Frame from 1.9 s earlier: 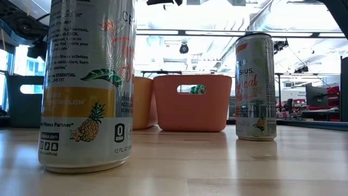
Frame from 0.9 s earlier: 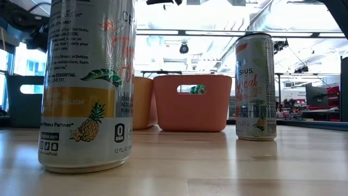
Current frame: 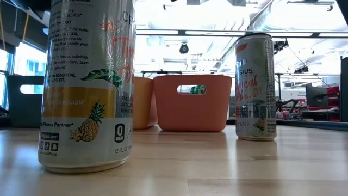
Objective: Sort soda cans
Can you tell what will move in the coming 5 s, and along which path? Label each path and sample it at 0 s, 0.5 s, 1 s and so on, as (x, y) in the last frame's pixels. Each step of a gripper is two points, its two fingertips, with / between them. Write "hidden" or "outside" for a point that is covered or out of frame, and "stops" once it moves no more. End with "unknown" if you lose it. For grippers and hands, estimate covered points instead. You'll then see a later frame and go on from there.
white Celsius soda can: (256, 87) (256, 87) (256, 87) (256, 87) (256, 87) (256, 87) (256, 87) (254, 87) (247, 84) (245, 73) (242, 62)
robot's left gripper: (129, 17)/(129, 8) (124, 1)/(124, 1) (124, 0)/(124, 0) (125, 3)/(125, 3) (125, 3)/(125, 3) (125, 3)/(125, 3) (124, 2)/(124, 2) (124, 1)/(124, 1) (124, 1)/(124, 1) (124, 1)/(124, 1) (125, 5)/(125, 5)
robot's right gripper: outside/(172, 1) outside (243, 13)/(257, 29) (216, 8)/(233, 27) (235, 7)/(245, 31) (236, 18)/(253, 34) (230, 36)/(251, 53) (246, 47)/(263, 59) (244, 57)/(259, 67) (258, 32)/(264, 39) outside/(255, 3)

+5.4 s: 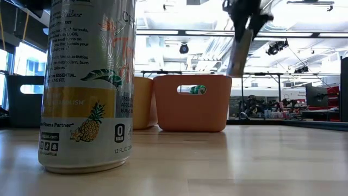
white Celsius soda can: (240, 53) (240, 87) (244, 99) (242, 103) stops
robot's left gripper: (126, 3)/(126, 3) (125, 3)/(125, 3) (126, 3)/(126, 3) (126, 4)/(126, 4) (126, 4)/(126, 4) (125, 2)/(125, 2) outside outside outside outside outside
robot's right gripper: (238, 41)/(248, 43) (234, 78)/(240, 79) (240, 86)/(247, 87) (239, 91)/(246, 92) (237, 91)/(249, 92) (242, 70)/(253, 72) (214, 4)/(221, 25) outside outside outside outside

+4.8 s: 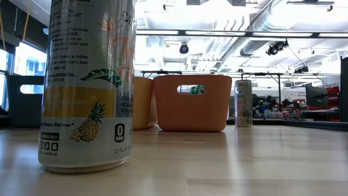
white Celsius soda can: (89, 82) (86, 82) (84, 83) (84, 83) (94, 82) (120, 64) (200, 2) (206, 1) (217, 0) hidden hidden
robot's left gripper: outside outside outside outside (150, 6)/outside outside outside outside outside outside outside

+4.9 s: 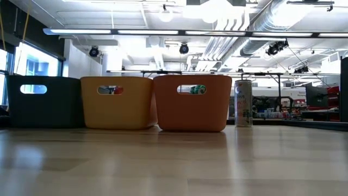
white Celsius soda can: hidden hidden (265, 37) (264, 74) (263, 87) (258, 99) (256, 102) (253, 102) (257, 102) (261, 102) (261, 102)
robot's left gripper: outside outside outside (138, 1)/outside (141, 15)/outside (144, 20)/outside (144, 21)/outside (144, 22)/outside (141, 21)/outside (137, 15)/outside (136, 13)/outside
robot's right gripper: outside outside (243, 42)/(257, 50) (248, 73)/(263, 78) (246, 82)/(260, 86) (241, 94)/(255, 95) (243, 100)/(258, 103) (238, 105)/(257, 108) (242, 96)/(260, 97) (250, 83)/(268, 85) (245, 75)/(263, 78)

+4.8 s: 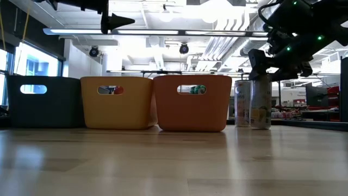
robot's left gripper: (136, 13)/outside (136, 13)/outside (130, 5)/outside (126, 6)/outside (121, 17)/(121, 17) (112, 39)/(112, 39) (106, 31)/(106, 31) (108, 42)/(108, 42) (99, 30)/(99, 30) outside outside
robot's right gripper: (249, 78)/(266, 81) (243, 70)/(260, 74) (243, 43)/(258, 49) outside outside outside outside outside outside outside outside

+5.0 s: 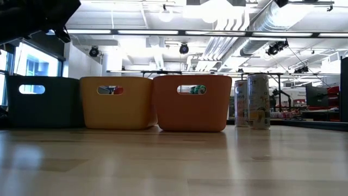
robot's left gripper: outside outside outside outside outside outside stops
robot's right gripper: outside (262, 1)/(262, 1) (276, 23)/(276, 23) (276, 81)/(276, 81) (276, 59)/(276, 59) (278, 35)/(278, 35) (276, 40)/(276, 40) stops

